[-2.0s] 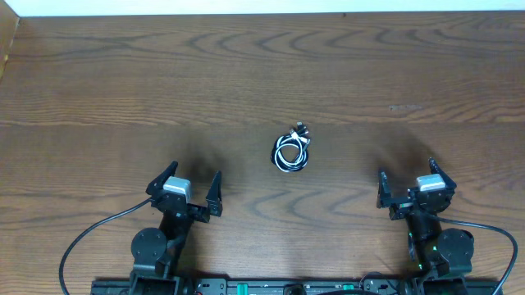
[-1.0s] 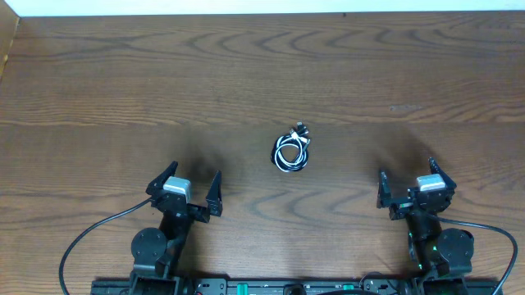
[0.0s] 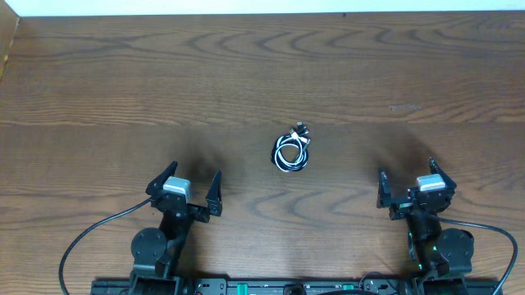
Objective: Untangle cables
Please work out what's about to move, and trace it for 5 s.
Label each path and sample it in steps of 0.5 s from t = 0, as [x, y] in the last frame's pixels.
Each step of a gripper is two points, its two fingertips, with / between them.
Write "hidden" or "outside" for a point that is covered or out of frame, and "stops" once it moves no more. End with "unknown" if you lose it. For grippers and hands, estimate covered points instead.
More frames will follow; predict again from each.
robot's left gripper: [177, 164]/[218, 173] [177, 165]/[217, 173] [180, 182]/[218, 185] [181, 193]/[220, 194] [203, 200]/[237, 201] [204, 201]/[238, 200] [204, 197]/[238, 197] [204, 174]/[238, 179] [214, 172]/[250, 177] [230, 142]/[267, 150] [249, 144]/[278, 151]

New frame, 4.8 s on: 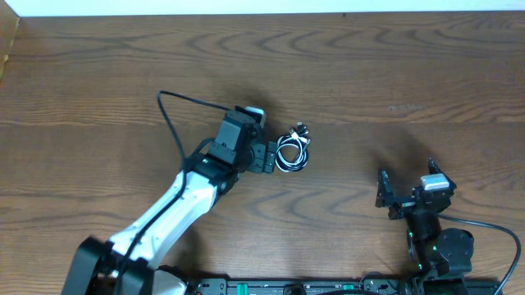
white cable: [292, 151] [292, 151] [292, 151] [310, 171] [330, 192] [340, 192] [342, 188] [342, 188] [336, 191] [338, 196] [341, 197]
black cable: [291, 150] [291, 150] [291, 150] [311, 171] [333, 192] [344, 193] [347, 189] [347, 189] [344, 189] [346, 191] [348, 192]
robot's left gripper: [241, 141]/[274, 148] [257, 149]/[282, 155] [268, 153]/[290, 159] [288, 161]/[289, 161] [317, 193]/[318, 193] [338, 183]/[339, 183] [337, 186]/[338, 186] [340, 187]/[341, 188] [329, 188]/[330, 188] [304, 190]/[305, 190] [320, 186]/[328, 187]
robot's right gripper: [380, 168]/[425, 161] [374, 171]/[413, 171] [367, 174]/[403, 172] [365, 184]/[400, 184] [360, 191]/[396, 194] [348, 189]/[367, 191] [331, 203]/[349, 199] [327, 201]/[345, 194] [331, 203]/[332, 203] [332, 204]/[333, 204] [334, 208]/[336, 207]

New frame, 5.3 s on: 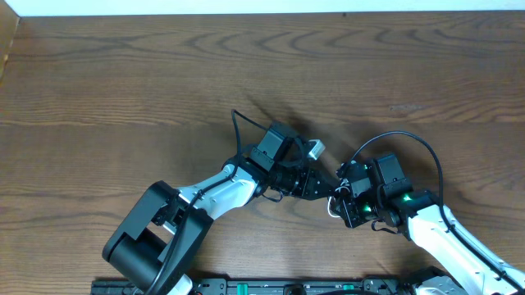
white cable: [341, 197] [341, 197] [339, 196] [335, 198] [335, 199] [339, 196] [333, 197] [329, 200] [332, 201] [333, 201] [336, 204]
black cable: [348, 192] [348, 192] [346, 192] [343, 193] [344, 193] [349, 190] [343, 193] [336, 197] stops
robot's left gripper: [327, 191]/[334, 192] [327, 197]/[336, 199] [322, 192]/[333, 194] [323, 190]/[333, 192] [325, 189]/[326, 189] [296, 146]/[297, 146] [293, 172]/[296, 172] [294, 181]/[304, 183] [304, 191]/[315, 194] [311, 200]/[321, 203] [319, 206]/[320, 206]
robot's right gripper: [334, 208]/[336, 207] [334, 208]/[336, 207] [334, 208]/[336, 207] [327, 210]/[328, 210] [334, 211]/[334, 211] [345, 207]/[346, 206] [319, 210]/[330, 205] [337, 197]/[355, 195] [345, 195]/[364, 195] [349, 201]/[366, 203] [357, 208]/[357, 208]

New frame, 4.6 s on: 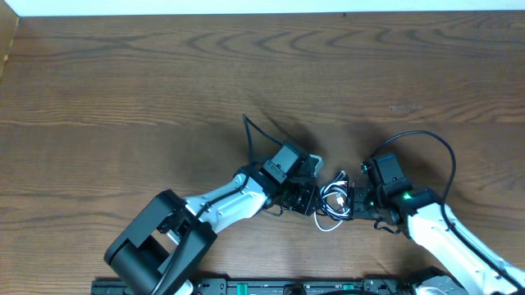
white cable: [333, 201] [337, 205] [341, 204] [337, 197] [324, 193] stops
black cable: [336, 198] [335, 200] [337, 200] [337, 196] [325, 192] [320, 189] [316, 186] [317, 193] [317, 193] [317, 193] [313, 190]
robot's left gripper: [312, 202]/[323, 206] [317, 204]/[318, 205] [276, 164]/[278, 164] [280, 173]/[291, 173] [297, 199]/[309, 202] [292, 199]/[293, 199] [282, 157]/[289, 158] [305, 188]/[313, 190] [312, 204]/[320, 205] [321, 179]/[328, 181] [307, 188]/[314, 188]
robot's right gripper: [350, 204]/[365, 205] [357, 208]/[357, 208] [369, 209]/[369, 209] [352, 196]/[352, 196] [339, 192]/[339, 192] [340, 195]/[340, 195] stops

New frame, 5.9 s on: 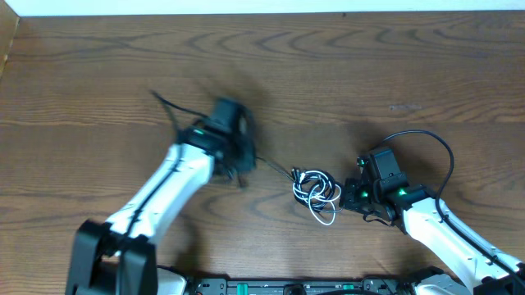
white cable: [317, 193] [317, 193] [317, 193] [318, 194] [318, 194] [303, 184] [308, 184] [310, 184] [311, 184] stops
robot's left gripper: [240, 159]/[246, 158] [251, 157]/[259, 155] [288, 188]/[298, 188] [305, 209]/[314, 208] [309, 211]/[311, 211] [273, 168]/[274, 168] [252, 156]/[256, 155] [252, 169]/[262, 167] [289, 192]/[301, 192] [311, 203]/[324, 203] [310, 197]/[323, 196]

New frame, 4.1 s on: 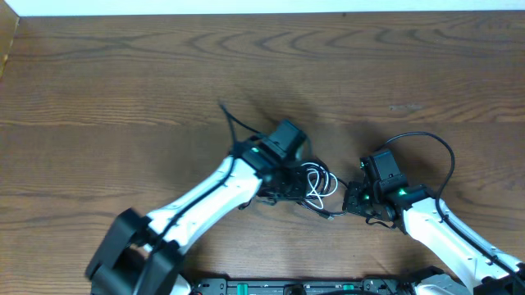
white cable: [311, 184] [313, 184] [315, 184] [316, 184] [318, 184] [306, 174] [293, 159] [295, 158] [293, 161] [286, 171] [285, 179]
black cable: [304, 188] [305, 188] [305, 188] [306, 189] [307, 189] [303, 184] [299, 179] [299, 178] [304, 184] [314, 195] [320, 201]
robot's left gripper: [293, 195]/[306, 195] [312, 203]/[324, 203] [310, 196]/[322, 196] [317, 201]/[324, 201] [320, 198]/[322, 198] [297, 153]/[298, 152] [265, 138]/[266, 137] [272, 128]/[273, 127] [270, 126]/[271, 125] [237, 148]/[238, 147] [212, 159]/[221, 152]
robot's right gripper: [348, 202]/[348, 202] [349, 202]/[349, 202] [349, 202]/[349, 202] [349, 202]/[349, 202] [349, 202]/[349, 202] [349, 202]/[349, 202] [349, 203]/[349, 203] [349, 203]/[349, 203] [367, 216]/[367, 216] [384, 217]/[384, 217] [400, 219]/[404, 222]

